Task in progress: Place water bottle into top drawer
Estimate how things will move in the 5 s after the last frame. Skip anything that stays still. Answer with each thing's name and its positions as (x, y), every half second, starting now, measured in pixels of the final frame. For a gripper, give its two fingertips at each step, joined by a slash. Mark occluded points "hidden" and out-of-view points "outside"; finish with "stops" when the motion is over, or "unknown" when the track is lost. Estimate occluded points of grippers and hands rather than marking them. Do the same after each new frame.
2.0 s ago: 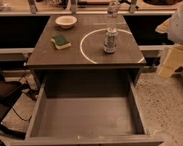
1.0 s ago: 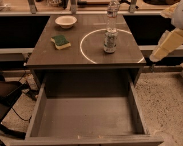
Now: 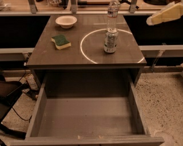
robot gripper: (149, 22)/(152, 18) (150, 16)/(152, 12) (144, 17)/(146, 14) (136, 20)/(138, 17) (130, 22)/(132, 19) (125, 23)/(127, 20) (120, 25)/(122, 22) (116, 25)/(119, 22) (112, 26)/(115, 23) (109, 26)/(111, 23) (105, 26)/(108, 22)

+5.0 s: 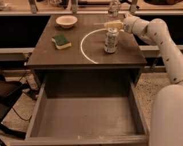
clear plastic water bottle: (112, 16) (112, 16) (112, 16) (112, 16) (112, 16) (110, 16) (109, 16) (112, 13) (114, 10) (119, 6) (129, 3)
robot gripper: (105, 26)/(108, 22) (102, 25)/(105, 21) (102, 24)/(104, 21) (101, 22)/(104, 19) (102, 21)/(104, 18) (103, 20)/(105, 17) (104, 19)/(106, 16) (106, 16)/(108, 13) (109, 12)/(111, 9) (114, 8)/(116, 5) (123, 1)/(126, 0)

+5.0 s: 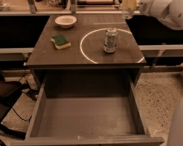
clear plastic water bottle: (129, 3) (139, 1) (146, 9) (151, 21) (157, 32) (153, 33) (148, 41) (138, 67) (129, 79) (119, 86) (110, 92)
robot gripper: (123, 1)/(126, 0) (132, 0)/(136, 0) (138, 9)/(143, 8) (142, 23)/(148, 19) (146, 37)/(153, 31) (143, 38)/(150, 31) (138, 46)/(145, 39) (130, 73)/(136, 65) (122, 87)/(127, 77) (114, 93)/(118, 82) (106, 100)/(109, 88)

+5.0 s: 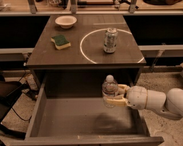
clear plastic water bottle: (110, 92) (101, 89) (88, 88) (82, 91) (75, 93) (70, 95) (67, 97) (69, 99) (72, 100) (72, 101) (71, 102)
robot gripper: (106, 100)/(109, 88) (96, 97)/(99, 85) (83, 95)/(86, 84) (77, 97)/(80, 86) (71, 100)/(73, 89) (66, 102)/(68, 91) (63, 104)/(65, 93) (66, 105)/(67, 94) (68, 106)/(70, 95) (68, 107)/(70, 96) (67, 108)/(69, 97)

